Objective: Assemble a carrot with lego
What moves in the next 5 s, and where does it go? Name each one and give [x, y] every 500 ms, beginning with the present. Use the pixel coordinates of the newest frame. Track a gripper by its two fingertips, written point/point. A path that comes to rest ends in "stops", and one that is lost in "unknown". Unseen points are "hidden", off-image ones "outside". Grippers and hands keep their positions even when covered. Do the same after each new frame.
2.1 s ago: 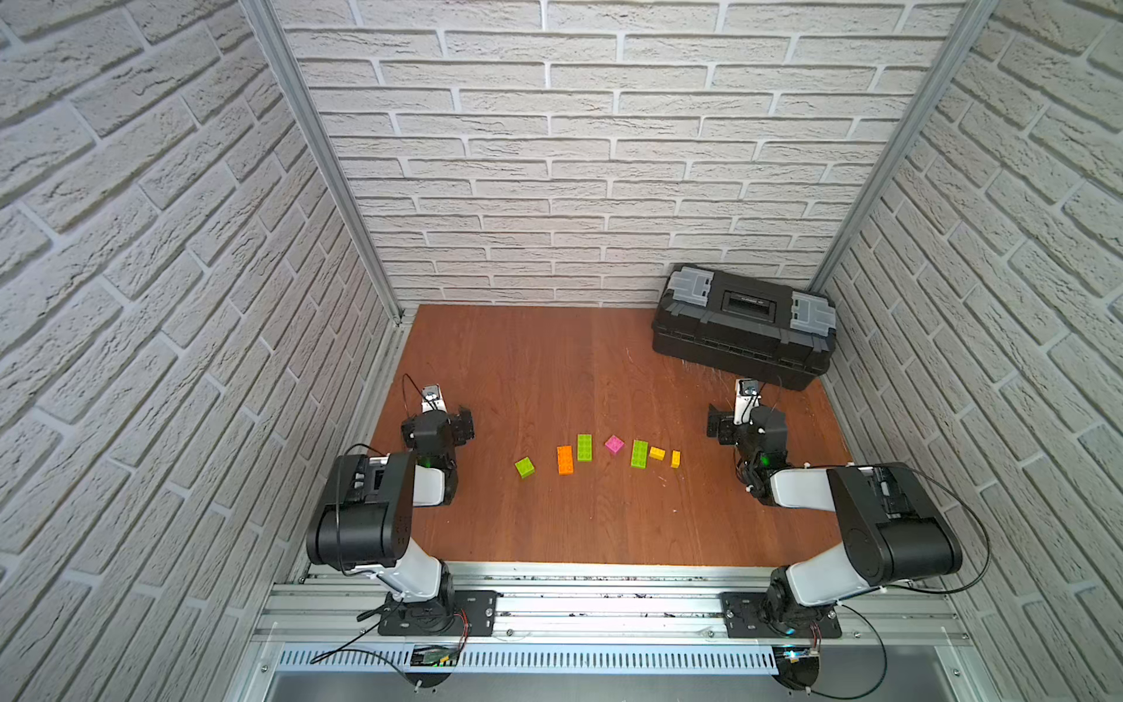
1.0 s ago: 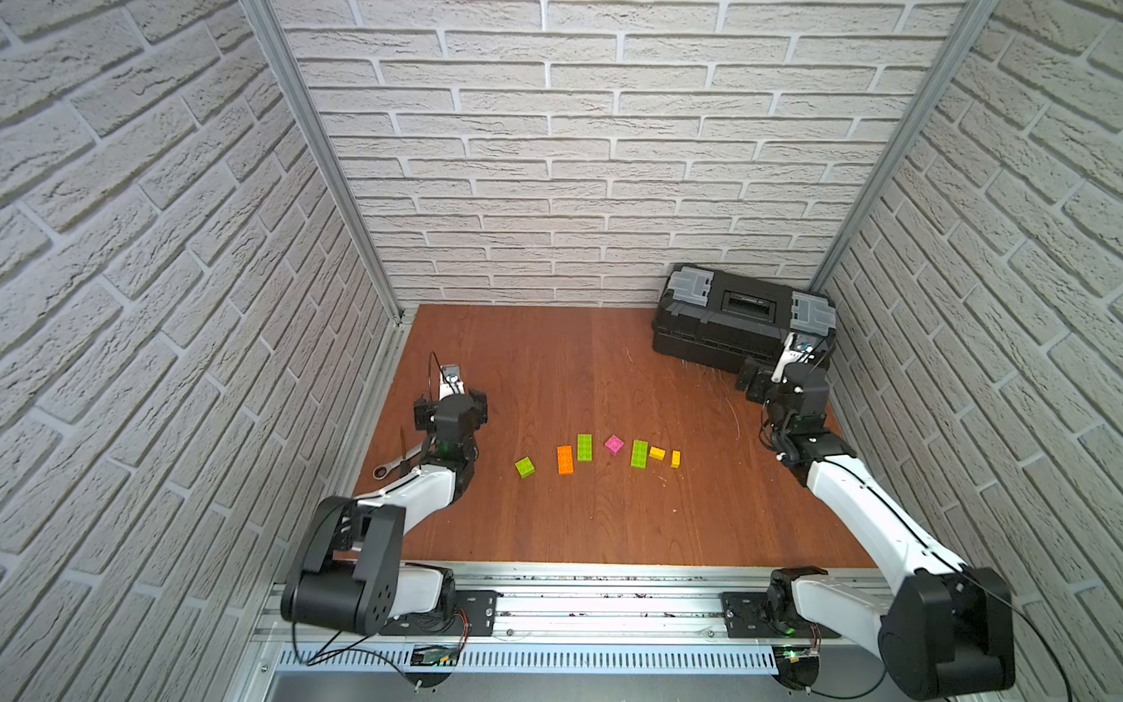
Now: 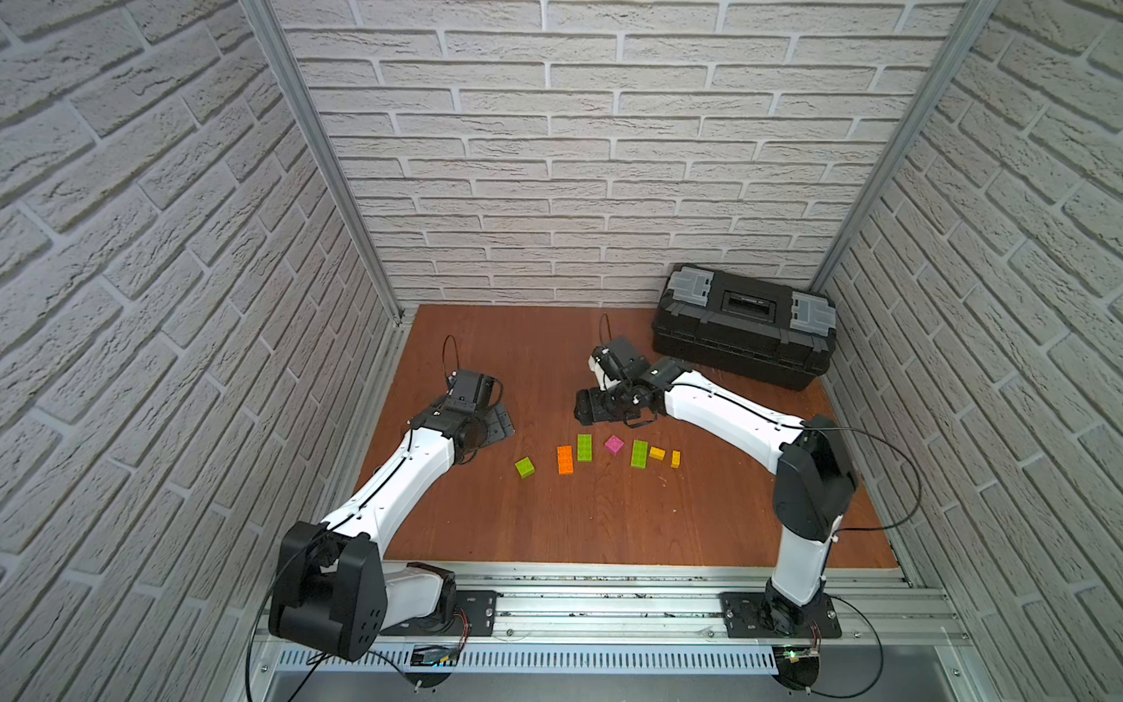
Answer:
orange lego brick: [565, 460] [565, 460] [565, 460] [565, 460] [565, 460] [568, 458] [576, 454] [591, 442] [593, 447] [590, 451] [568, 453]
robot's left gripper: [466, 441]/[503, 425] [478, 455]/[513, 437] [472, 469]/[506, 448] [470, 485]/[503, 463] [471, 488]/[503, 465] [477, 494]/[507, 472] [486, 487]/[510, 467] [508, 465]/[518, 458] [534, 456]/[539, 451] [513, 449]/[520, 443] [498, 493]/[505, 485]
robot's right gripper: [578, 413]/[609, 410] [558, 436]/[588, 430] [550, 458]/[575, 452] [550, 461]/[574, 456] [554, 465]/[573, 461] [562, 458]/[569, 456] [573, 455]/[581, 453] [589, 441]/[598, 439] [592, 449]/[601, 446] [590, 454]/[599, 452] [563, 457]/[571, 454]

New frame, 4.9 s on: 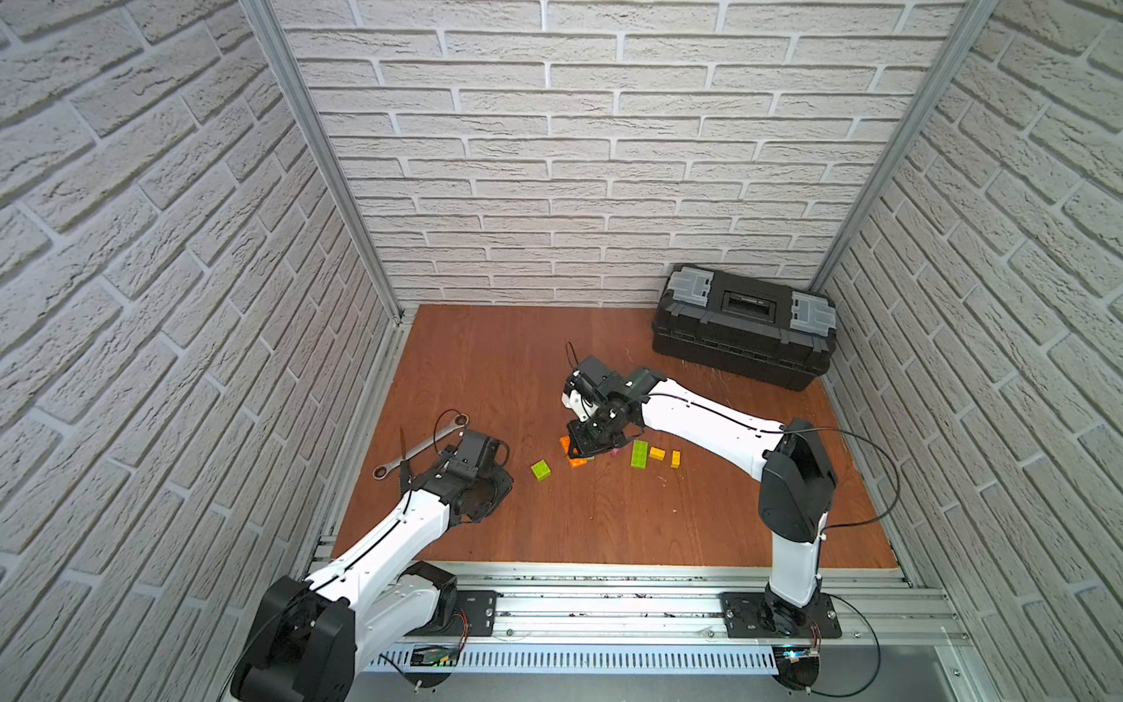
orange lego brick: [574, 451] [546, 460] stops
robot's right gripper: [572, 455]/[580, 452] [543, 464]/[552, 461] stops

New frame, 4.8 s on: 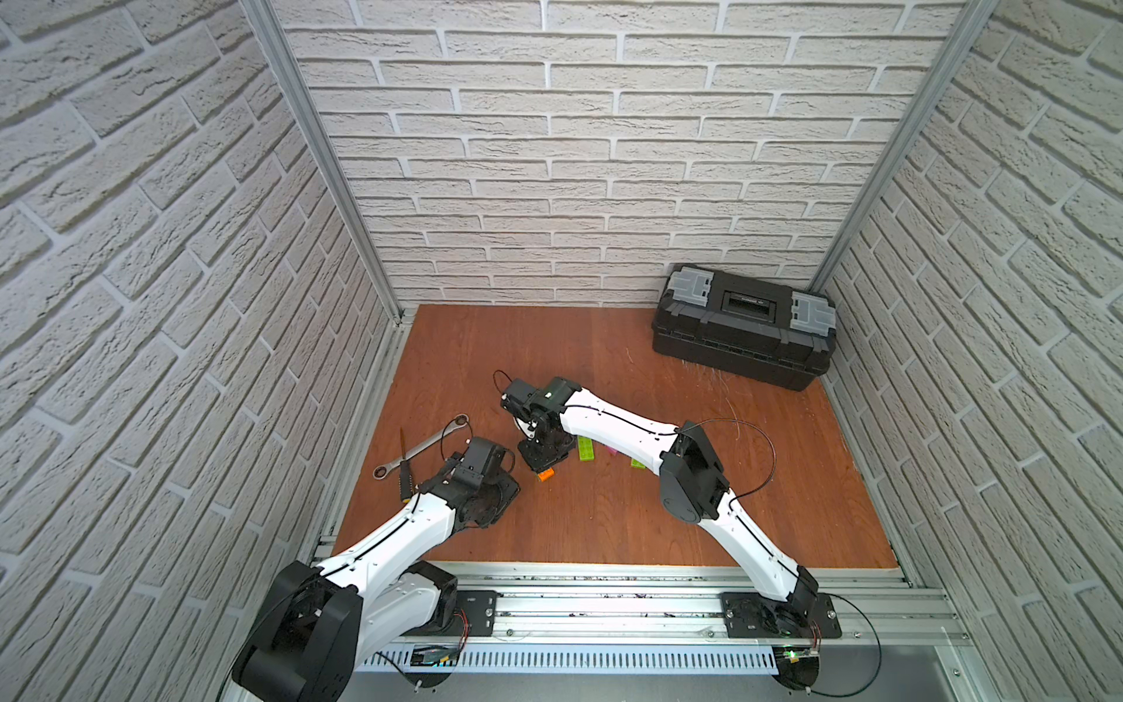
robot's left gripper: [504, 503]/[514, 489] [504, 498]/[514, 484] [499, 499]/[511, 480] [492, 502]/[509, 476] [489, 504]/[506, 478] [488, 503]/[505, 477] stops
robot's right gripper: [539, 469]/[547, 465] [538, 469]/[547, 465] [539, 470]/[547, 466] [540, 470]/[548, 466] [535, 471]/[548, 465] [538, 472]/[557, 462] [552, 462]/[575, 451] [536, 444]/[560, 434] [527, 459]/[550, 448] stops

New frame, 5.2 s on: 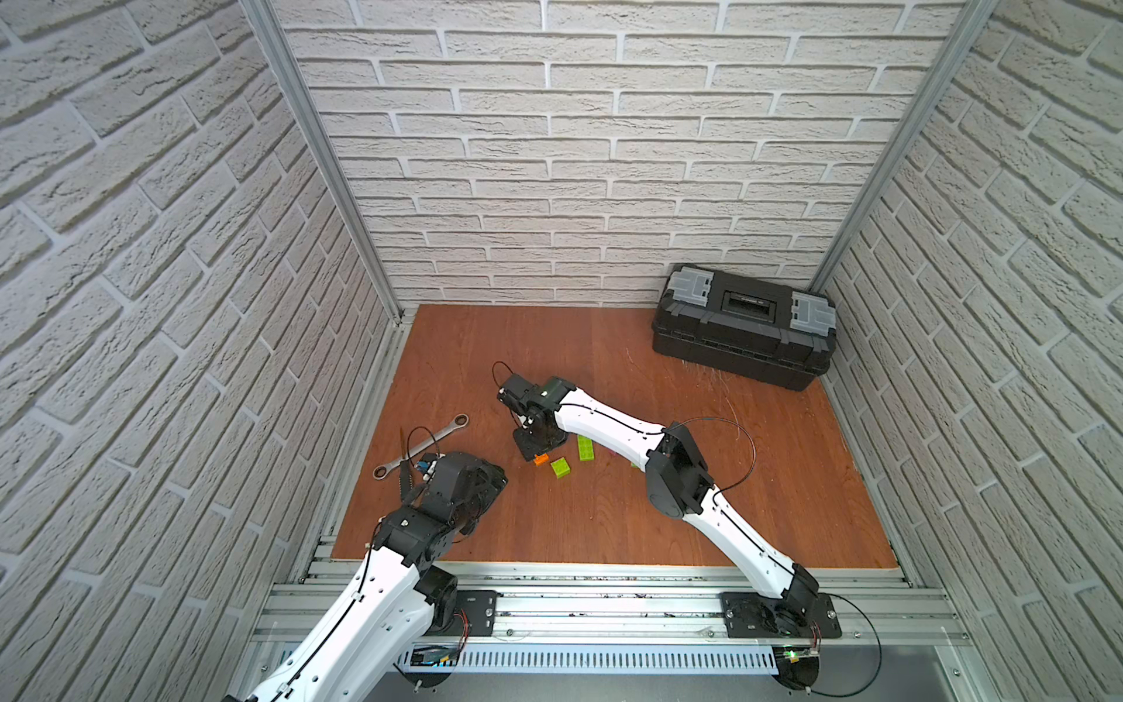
orange lego brick: [537, 451] [537, 451] [539, 451] [554, 452] [572, 458] [563, 453] [560, 462] stops
robot's right gripper: [527, 454]/[546, 445] [530, 452]/[541, 446] [534, 451]/[545, 446] [542, 426]/[554, 421] [565, 457]/[577, 451] [555, 453]/[567, 448] [553, 462]/[565, 456] stops

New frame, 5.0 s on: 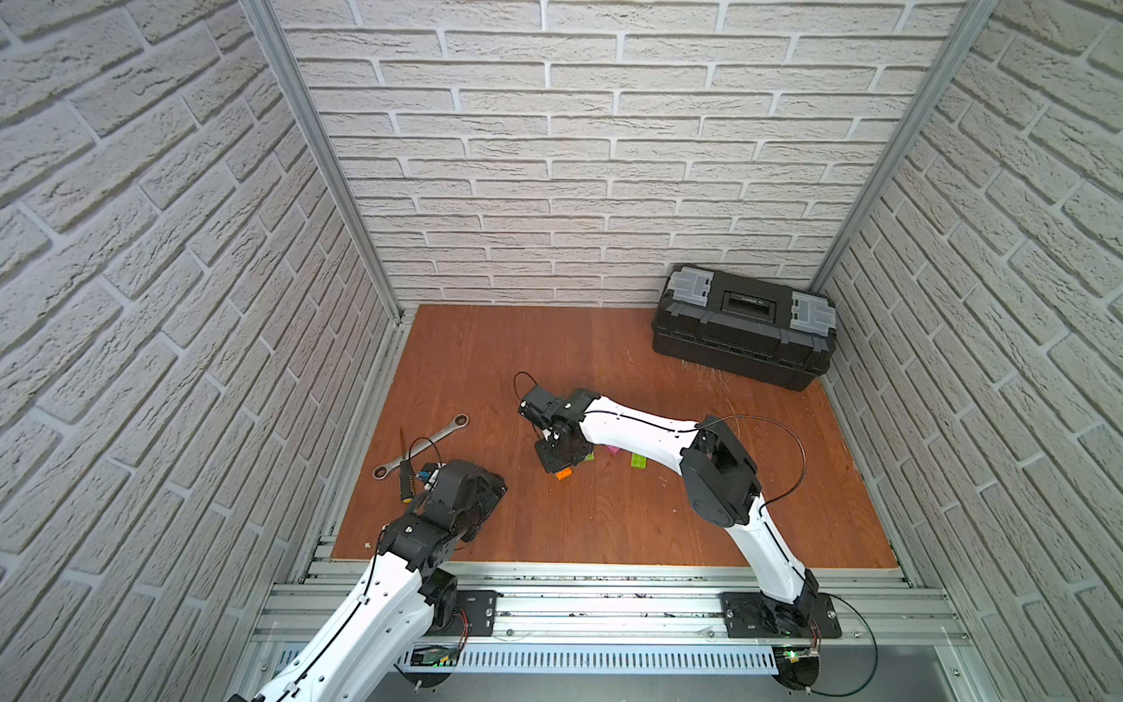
long lime green lego brick: [584, 448] [584, 448] [584, 448] [584, 448] [584, 448] [585, 447] [588, 446] [586, 444] [568, 450] [558, 458] [560, 461]
robot's right gripper: [552, 466]/[564, 461] [549, 469]/[569, 461] [549, 453]/[573, 443] [574, 425]/[599, 420] [575, 439]/[599, 435] [578, 446]/[596, 443] [579, 451]/[594, 448] [583, 449]/[595, 446] [565, 446]/[577, 442] [553, 460]/[565, 454] [555, 463]/[567, 457]

